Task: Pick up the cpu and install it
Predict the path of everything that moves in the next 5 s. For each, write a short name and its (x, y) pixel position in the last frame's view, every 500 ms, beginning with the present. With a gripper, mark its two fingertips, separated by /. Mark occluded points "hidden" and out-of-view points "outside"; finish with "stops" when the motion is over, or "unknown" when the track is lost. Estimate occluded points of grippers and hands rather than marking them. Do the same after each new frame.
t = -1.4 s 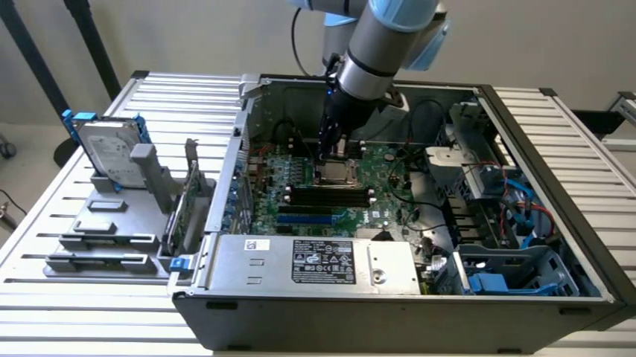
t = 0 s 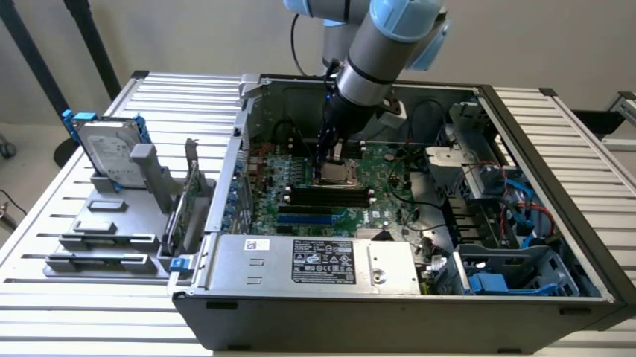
gripper: (316, 168)/(316, 168) (316, 169)/(316, 169) (316, 170)/(316, 170) (316, 172)/(316, 171) (316, 172)/(316, 172) (315, 169)/(315, 169) (313, 161)/(313, 161) (307, 157)/(307, 157) (300, 156)/(300, 156) stops

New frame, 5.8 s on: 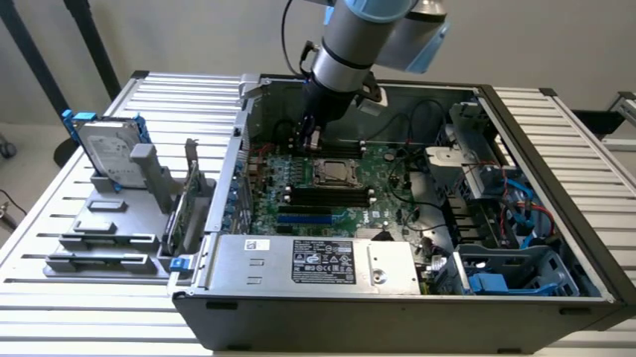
gripper: (296, 156)/(296, 156) (293, 155)/(293, 155) (292, 154)/(292, 154) (292, 153)/(292, 153) (291, 152)/(291, 152) (291, 151)/(291, 150) (291, 149)/(291, 149) (291, 147)/(292, 147) (291, 144)/(292, 144) stops

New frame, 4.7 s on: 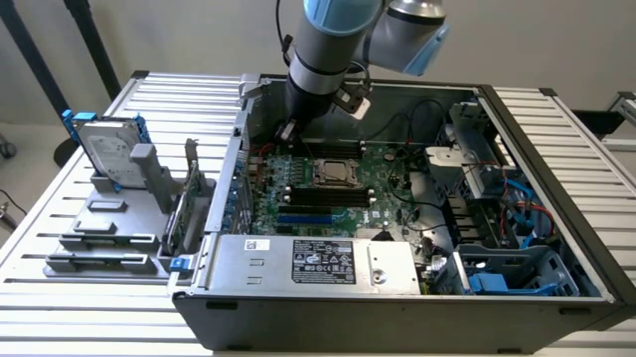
metal CPU socket lever: (307, 147) (307, 147) (307, 147) (307, 147) (308, 147) (309, 146) (311, 145) (313, 145) (316, 145) (322, 146) (328, 148)
gripper: (293, 143)/(293, 143) (292, 141)/(293, 141) (293, 141)/(293, 140) (295, 141)/(295, 141) (297, 142)/(297, 141) (300, 141)/(300, 141) (304, 141)/(304, 141) (308, 142)/(308, 141) (313, 141)/(313, 141) (318, 141)/(318, 141) (319, 143)/(319, 143)

